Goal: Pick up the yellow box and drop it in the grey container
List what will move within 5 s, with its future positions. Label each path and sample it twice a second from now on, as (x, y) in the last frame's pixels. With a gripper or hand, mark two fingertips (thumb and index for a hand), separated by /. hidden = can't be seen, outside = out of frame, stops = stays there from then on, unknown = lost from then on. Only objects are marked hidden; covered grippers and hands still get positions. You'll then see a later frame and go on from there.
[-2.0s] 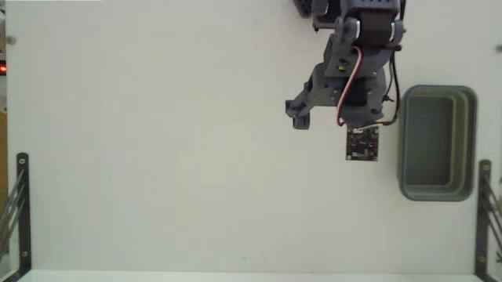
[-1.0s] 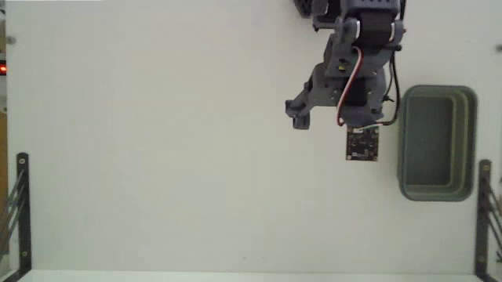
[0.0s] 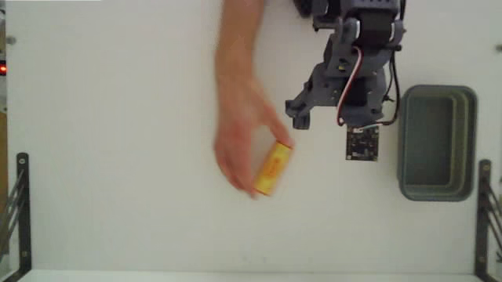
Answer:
yellow box: (273, 168) (289, 176) (305, 183) (309, 185) stops
human hand: (289, 145)/(255, 196) (284, 118)/(254, 170) (278, 91)/(254, 143) outside outside outside outside outside outside outside outside

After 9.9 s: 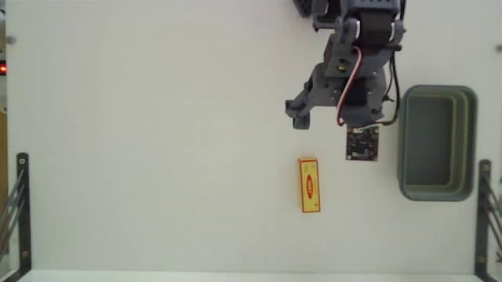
gripper: (341, 118)/(341, 55) (341, 118)/(341, 55) (339, 118)/(340, 55) (339, 118)/(340, 55) (337, 131)/(338, 67) (334, 142)/(336, 78) (332, 166)/(334, 101) (329, 187)/(331, 122) (329, 195)/(331, 130) (328, 199)/(330, 135) (326, 196)/(328, 134)

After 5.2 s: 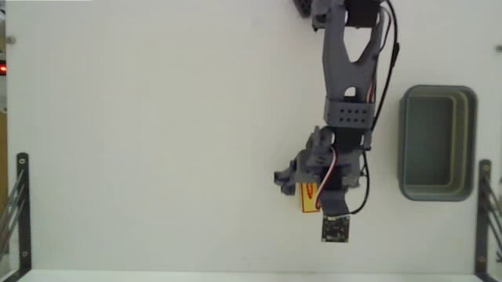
gripper: (325, 194)/(327, 133) (324, 195)/(326, 134) (324, 195)/(326, 134) (324, 193)/(326, 133) (324, 193)/(326, 133) (323, 193)/(325, 136) (323, 194)/(325, 139) (323, 194)/(325, 141) (323, 194)/(325, 144) (323, 194)/(324, 147) (323, 194)/(324, 150)

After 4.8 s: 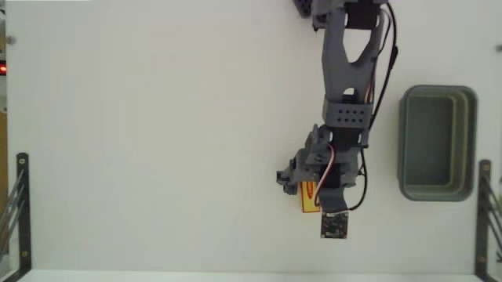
gripper: (323, 194)/(324, 149) (323, 195)/(324, 152) (323, 195)/(324, 154) (323, 195)/(324, 157) (323, 195)/(324, 161) (322, 196)/(323, 164) (322, 196)/(323, 167) (322, 196)/(323, 170) (322, 196)/(323, 173) (322, 196)/(323, 177) (322, 196)/(323, 180)

